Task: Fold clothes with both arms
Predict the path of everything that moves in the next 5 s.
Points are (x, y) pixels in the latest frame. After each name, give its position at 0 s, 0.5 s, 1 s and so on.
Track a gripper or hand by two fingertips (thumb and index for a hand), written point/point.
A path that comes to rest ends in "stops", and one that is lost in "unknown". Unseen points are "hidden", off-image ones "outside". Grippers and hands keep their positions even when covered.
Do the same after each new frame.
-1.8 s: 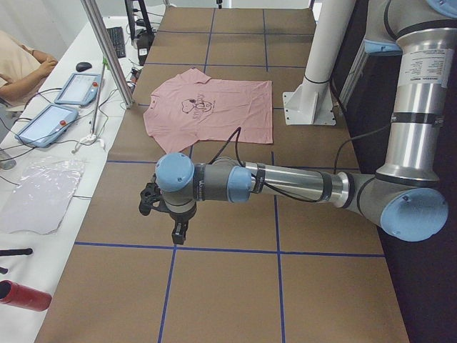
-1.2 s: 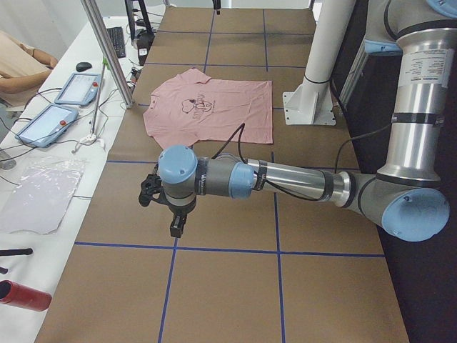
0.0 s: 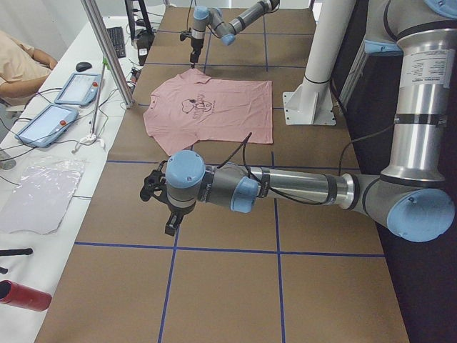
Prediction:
robot's left gripper: (174, 229)/(186, 204) (174, 228)/(186, 204) (176, 229)/(188, 204) (176, 228)/(188, 204) (177, 226)/(189, 201) (180, 220)/(192, 196) (176, 204)/(186, 180) (169, 165)/(175, 146) (164, 158)/(168, 143) (165, 160)/(169, 148) (169, 156)/(170, 153)
robot's right gripper: (192, 68)/(196, 63) (191, 71)/(194, 66) (192, 71)/(194, 67) (192, 69)/(192, 69) (187, 75)/(187, 75) (185, 89)/(185, 88) (181, 91)/(184, 86) (190, 81)/(195, 76) (197, 74)/(201, 70) stops

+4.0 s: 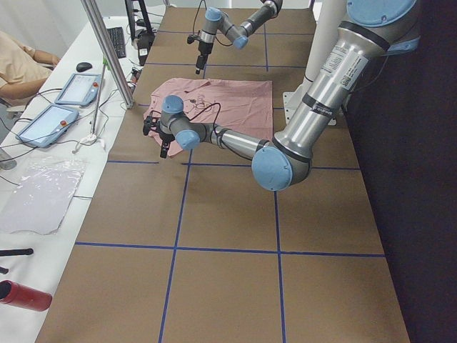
robot's left gripper: (164, 158)/(168, 143) (165, 160)/(169, 148) (169, 156)/(170, 153) (170, 137)/(170, 136) (168, 124)/(168, 124) (172, 121)/(173, 114) (196, 109)/(198, 95) (207, 115)/(208, 102) stops
robot's right gripper: (197, 74)/(201, 70) (196, 73)/(200, 69) (195, 73)/(199, 68) (195, 72)/(199, 68) (195, 73)/(199, 68) (195, 73)/(199, 69) (211, 78)/(215, 75) (250, 83)/(255, 78) (265, 85)/(269, 81) stops

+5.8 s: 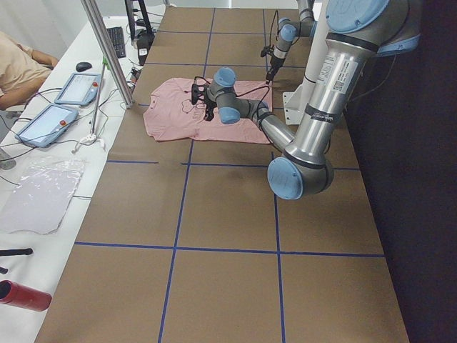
robot's left gripper: (205, 119)/(205, 105) (205, 119)/(205, 105) (205, 118)/(205, 104) (225, 131)/(222, 117) (258, 140)/(252, 128) (269, 145)/(263, 134) (272, 146)/(268, 137) (270, 138)/(270, 138) (281, 120)/(281, 120) (291, 106)/(291, 106) (251, 104)/(250, 103)
robot's right gripper: (267, 84)/(270, 80) (267, 84)/(270, 80) (269, 81)/(269, 81) (269, 79)/(269, 79) (268, 78)/(268, 78) (268, 78)/(268, 78) (268, 79)/(268, 78) (268, 78)/(268, 78) (272, 70)/(272, 70) (275, 50)/(275, 50) (244, 56)/(244, 56)

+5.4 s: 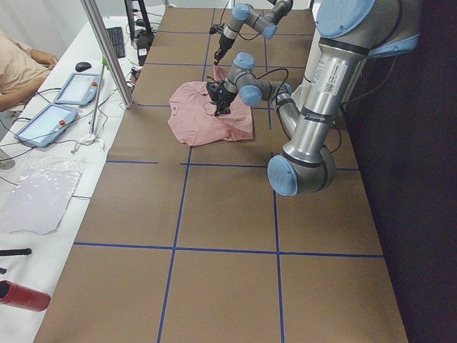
pink T-shirt: (211, 112) (206, 112) (202, 113) (197, 113) stops
robot's left gripper: (216, 115)/(216, 115) (193, 125)/(193, 125) (177, 138)/(177, 138) (173, 137)/(173, 137) (171, 139)/(171, 138) (173, 142)/(171, 135) (175, 130)/(172, 113) (183, 127)/(180, 110) stops
robot's right gripper: (214, 64)/(215, 64) (187, 71)/(187, 71) (178, 80)/(179, 80) (174, 75)/(174, 75) (175, 76)/(175, 76) (174, 81)/(179, 76) (183, 78)/(190, 72) (209, 76)/(215, 72) (216, 78)/(222, 75) stops

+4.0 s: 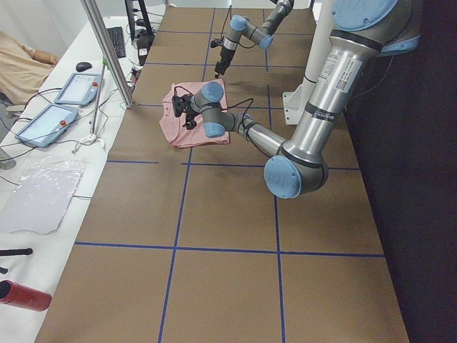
pink T-shirt: (196, 114) (196, 114) (196, 114) (196, 114) (201, 110) (207, 105) (215, 102) (223, 99) (232, 96) (236, 94) (236, 94)
hand on the right: outside outside (27, 48)/(36, 52) (20, 46)/(28, 50) (21, 52)/(29, 56) (23, 58)/(31, 63) (24, 61)/(32, 67) stops
robot's left gripper: (184, 126)/(181, 108) (183, 126)/(180, 108) (183, 126)/(180, 108) (183, 127)/(180, 109) (183, 126)/(179, 108) (183, 124)/(179, 107) (183, 120)/(180, 102) (191, 106)/(187, 87) (220, 114)/(212, 97) (246, 127)/(238, 115) (246, 130)/(239, 120)
robot's right gripper: (216, 78)/(222, 75) (216, 81)/(221, 78) (217, 81)/(222, 77) (218, 81)/(222, 78) (221, 81)/(221, 81) (229, 72)/(229, 72) (253, 58)/(253, 58) (279, 63)/(279, 62) (257, 62)/(261, 58) (226, 56)/(232, 53) (223, 57)/(228, 54)

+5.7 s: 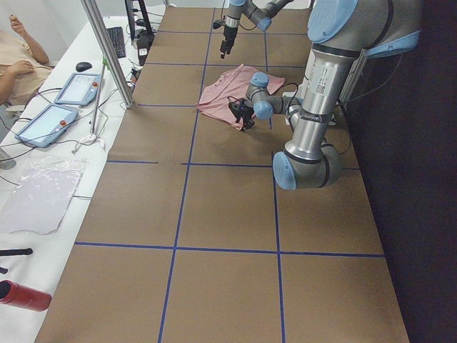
pink T-shirt: (236, 94) (235, 94) (224, 102) (212, 111) (203, 116) (201, 117) (198, 118) stops
robot's left gripper: (242, 130)/(238, 123) (236, 126)/(235, 126) (215, 123)/(215, 123) (175, 123)/(175, 123) (152, 128)/(151, 128) (161, 124)/(161, 115) (168, 126)/(167, 117) stops
robot's right gripper: (222, 59)/(227, 54) (221, 59)/(227, 55) (220, 60)/(226, 56) (220, 60)/(225, 57) (219, 62)/(224, 58) (223, 78)/(229, 75) (229, 92)/(234, 89) (230, 98)/(234, 95) stops

